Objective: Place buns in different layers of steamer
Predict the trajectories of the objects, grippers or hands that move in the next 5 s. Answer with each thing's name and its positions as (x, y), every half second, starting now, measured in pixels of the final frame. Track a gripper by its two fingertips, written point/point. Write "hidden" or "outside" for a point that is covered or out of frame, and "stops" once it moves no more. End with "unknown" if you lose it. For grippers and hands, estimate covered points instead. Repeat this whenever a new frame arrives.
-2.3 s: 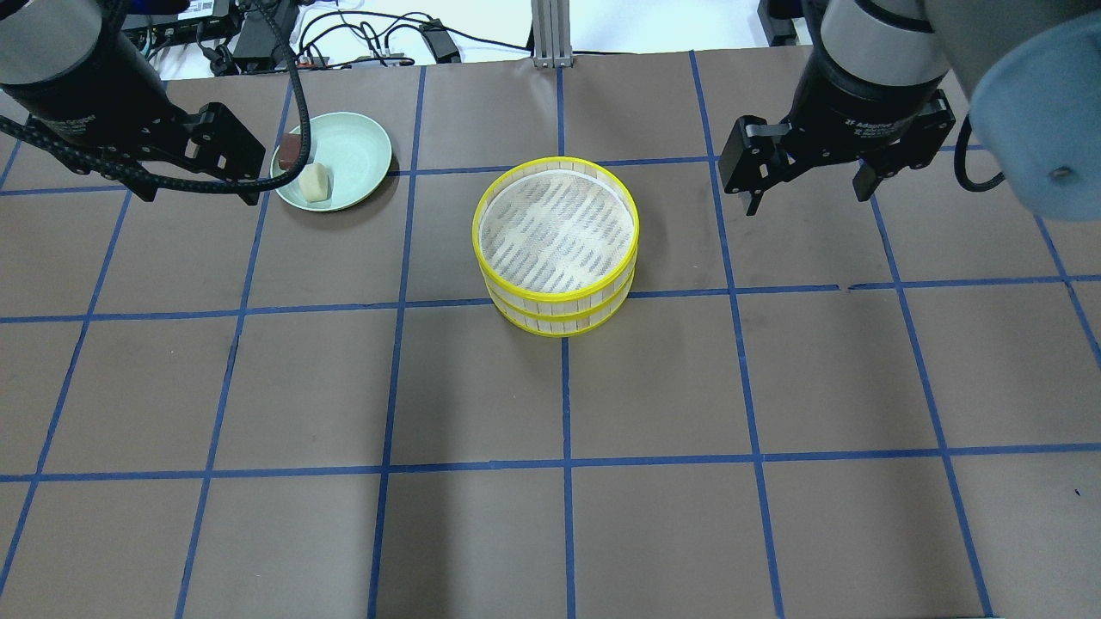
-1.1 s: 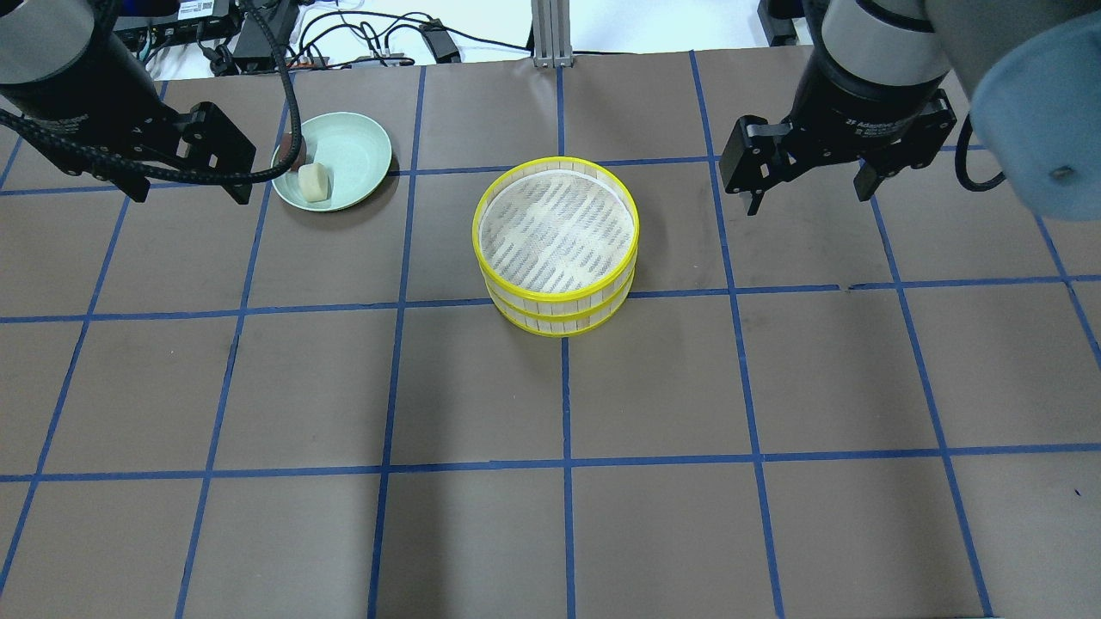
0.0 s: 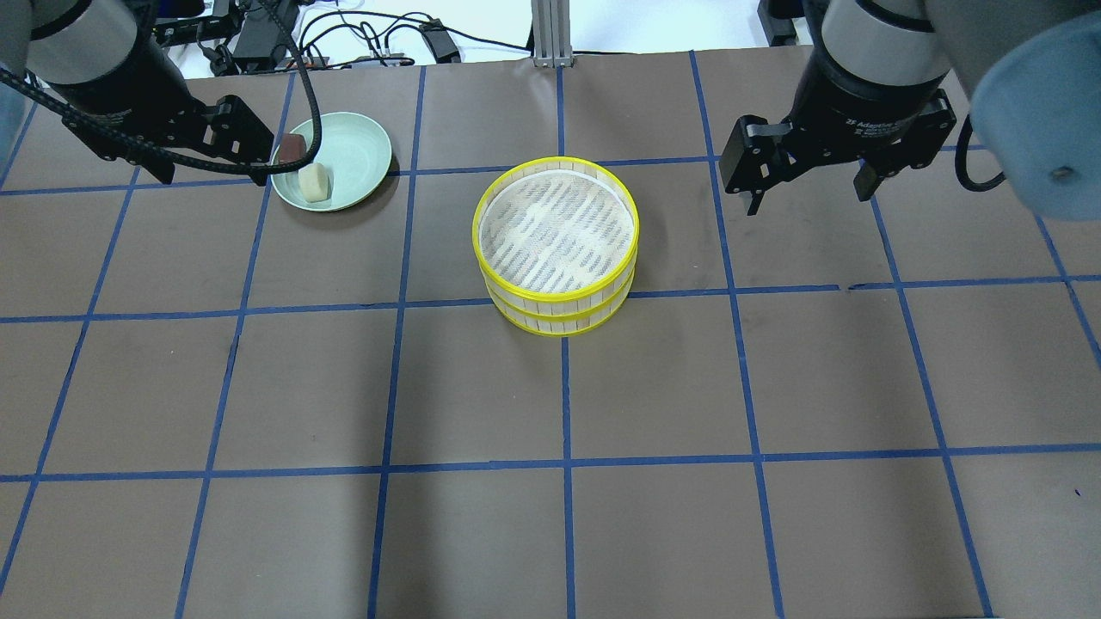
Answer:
white bun: (315, 182) (315, 182) (315, 182) (315, 182) (315, 182) (315, 182) (315, 182) (304, 176) (287, 164) (284, 156) (345, 158)
yellow-rimmed steamer layer: (556, 236) (556, 236) (556, 236) (556, 236) (556, 236) (556, 236) (556, 236) (556, 236) (559, 231) (583, 210) (661, 204)
robot's left gripper: (177, 180)/(263, 181) (211, 156)/(287, 156) (228, 147)/(293, 142) (259, 152)/(314, 148) (276, 163)/(326, 159) (294, 176)/(342, 171) (313, 184)/(337, 182) (306, 171)/(316, 170) (289, 161)/(297, 160) (282, 150)/(288, 150) (341, 149)/(347, 148)
robot's right gripper: (752, 204)/(853, 192) (752, 204)/(852, 192) (751, 201)/(852, 190) (743, 201)/(841, 190) (698, 180)/(782, 173) (631, 192)/(701, 190) (614, 222)/(676, 224) (618, 231)/(667, 233) (641, 228)/(647, 228) (659, 206)/(665, 206) (754, 195)/(762, 195)

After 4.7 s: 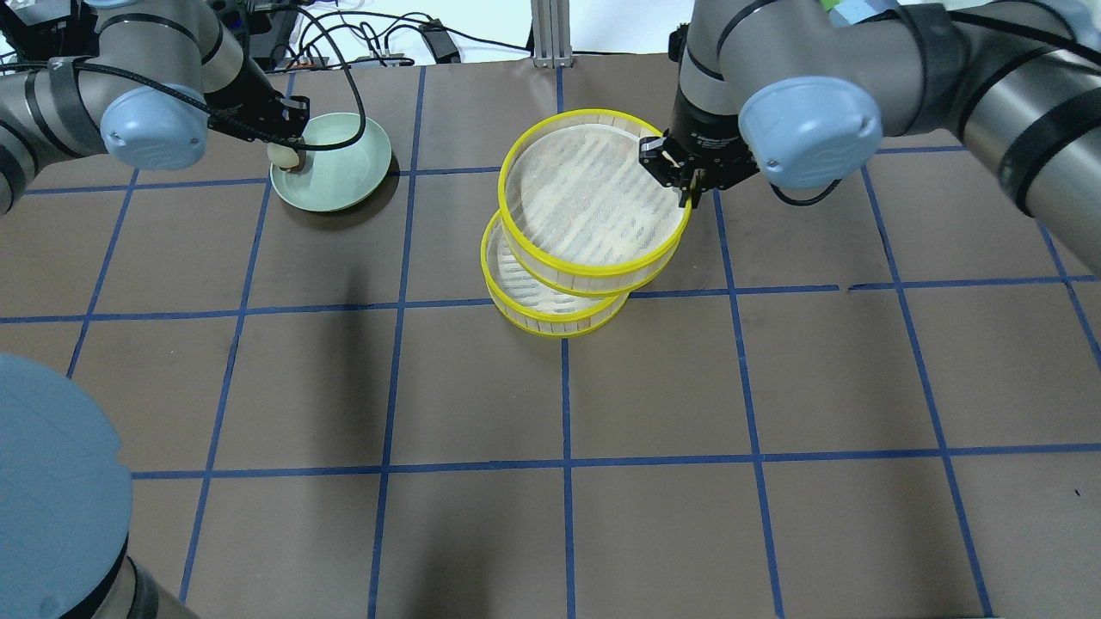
white bun: (284, 153) (381, 161) (479, 179) (518, 219) (535, 242) (534, 253) (542, 286) (544, 294) hidden hidden hidden
yellow-rimmed steamer layer: (594, 201) (700, 206) (743, 213) (743, 214) (743, 215) (741, 218) (741, 221) (694, 207) (599, 216) (571, 225) (565, 231)
robot's left gripper: (292, 148)/(298, 147) (381, 155)/(388, 154) (487, 179)/(493, 178) (557, 234)/(567, 233) (537, 240)/(588, 238) (525, 230)/(586, 226) (485, 205)/(547, 203) (362, 159)/(424, 154) (268, 148)/(331, 150) (253, 144)/(313, 150) (251, 145)/(308, 150)
robot's right gripper: (687, 199)/(693, 200) (796, 194)/(804, 194) (844, 198)/(852, 198) (843, 200)/(851, 200) (842, 201)/(850, 201) (842, 202)/(849, 202) (843, 207)/(851, 207) (798, 199)/(805, 199) (677, 211)/(683, 212) (652, 222)/(658, 223) (645, 230)/(651, 231)

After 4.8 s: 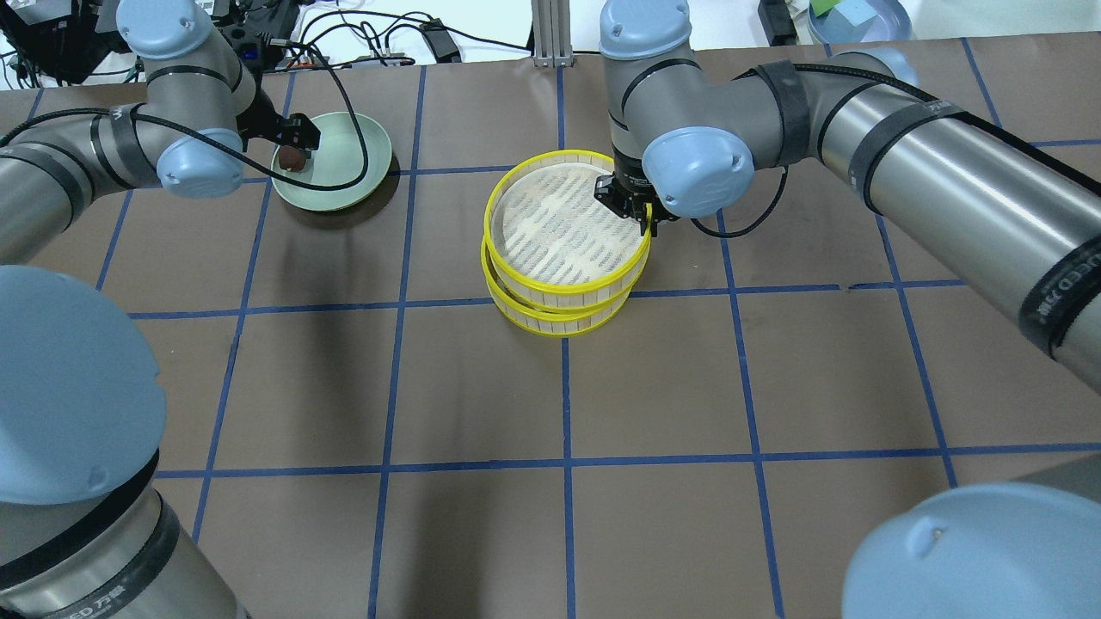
brown bun: (292, 153) (292, 153) (292, 153) (292, 153) (292, 153) (285, 143) (290, 131) (309, 120) (340, 115) (375, 118) (424, 146)
yellow-rimmed steamer layer: (566, 230) (563, 232) (559, 233) (557, 235) (557, 236) (552, 239) (545, 244) stops
robot's left gripper: (249, 147)/(308, 152) (253, 138)/(310, 143) (259, 136)/(315, 141) (268, 141)/(319, 146) (276, 149)/(318, 153) (284, 142)/(295, 143) (286, 123)/(293, 124) (312, 117)/(318, 117) (342, 110)/(349, 110) (368, 107)/(374, 107) (411, 127)/(418, 126)
robot's right gripper: (648, 228)/(654, 229) (641, 232)/(647, 232) (638, 234)/(644, 234) (638, 237)/(646, 238) (616, 235)/(666, 239) (633, 240)/(640, 241) (623, 244)/(629, 244) (623, 249)/(628, 249) (613, 253)/(642, 254) (624, 225)/(697, 228) (691, 200)/(782, 208)

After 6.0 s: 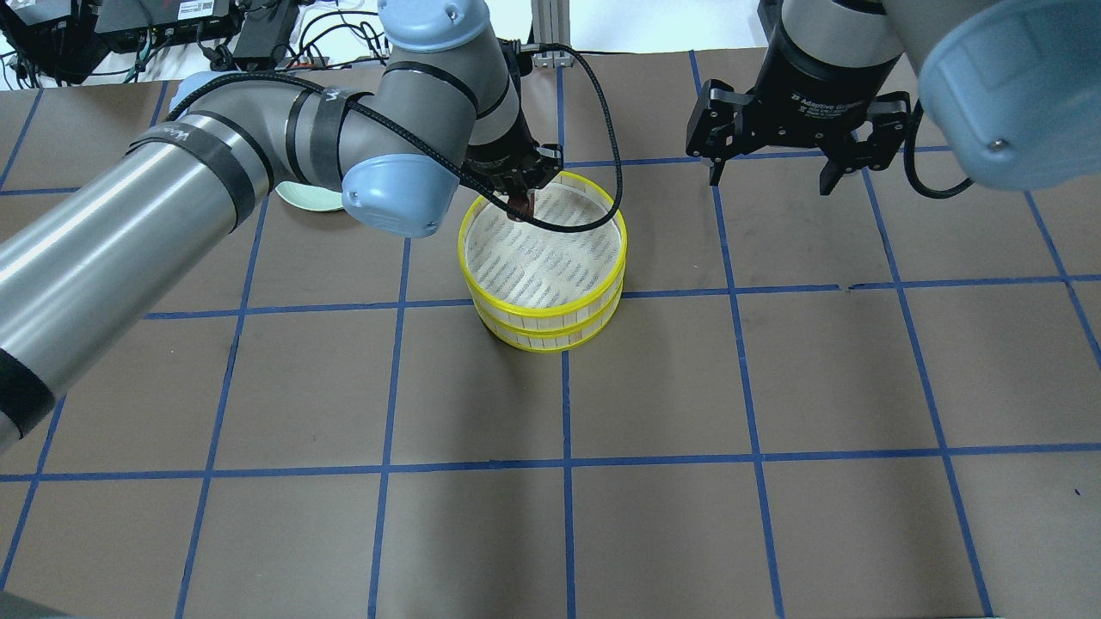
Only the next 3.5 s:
brown bun: (520, 201) (523, 220) (526, 233) (531, 231) stops
robot's left gripper: (519, 198)/(526, 198) (528, 212)/(557, 210) (508, 210)/(577, 205) (468, 197)/(538, 188) (373, 178)/(448, 168) (272, 170)/(353, 161) (235, 175)/(319, 165) (207, 191)/(295, 185)

